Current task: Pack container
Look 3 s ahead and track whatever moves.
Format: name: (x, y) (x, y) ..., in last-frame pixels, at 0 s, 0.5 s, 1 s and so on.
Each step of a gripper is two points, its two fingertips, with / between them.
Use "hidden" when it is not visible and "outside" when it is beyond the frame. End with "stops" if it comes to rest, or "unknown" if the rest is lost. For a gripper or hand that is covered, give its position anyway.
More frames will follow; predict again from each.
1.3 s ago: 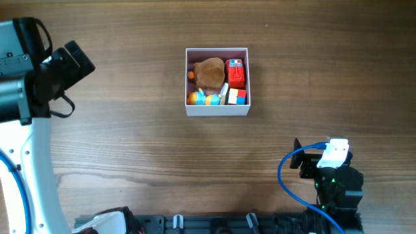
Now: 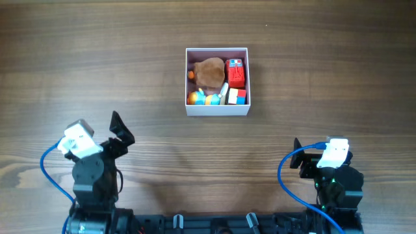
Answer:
robot's left gripper: (83, 129)/(115, 114) (93, 139)/(123, 126) stops

